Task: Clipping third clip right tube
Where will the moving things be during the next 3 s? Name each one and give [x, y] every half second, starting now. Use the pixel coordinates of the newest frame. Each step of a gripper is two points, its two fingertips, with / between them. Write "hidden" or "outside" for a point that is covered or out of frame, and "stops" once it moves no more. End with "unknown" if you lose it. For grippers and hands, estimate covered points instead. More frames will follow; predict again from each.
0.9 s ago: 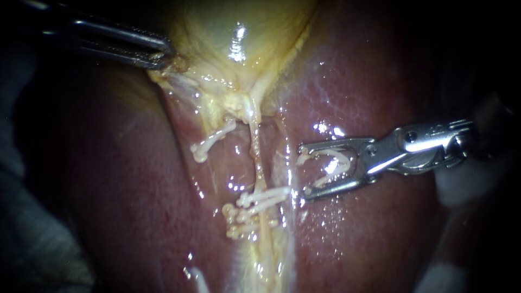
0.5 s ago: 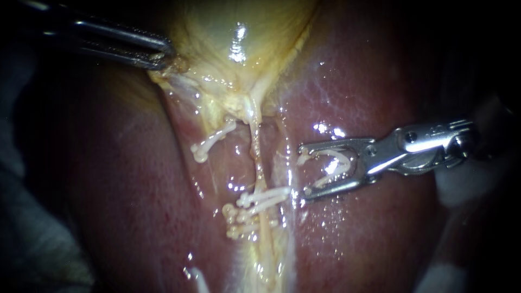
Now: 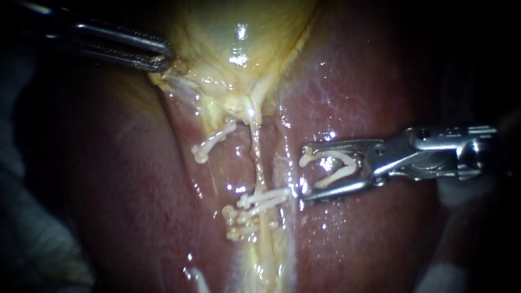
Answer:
white surgical clip: [330, 167] [307, 168] [285, 159] [259, 153] [250, 153] [247, 154] [243, 155]
right gripper: [303, 149]/[302, 199] [279, 152]/[276, 196] [261, 144]/[256, 184] [234, 140]/[228, 175] [224, 145]/[219, 172] [219, 151]/[215, 170] [213, 158]/[211, 168]

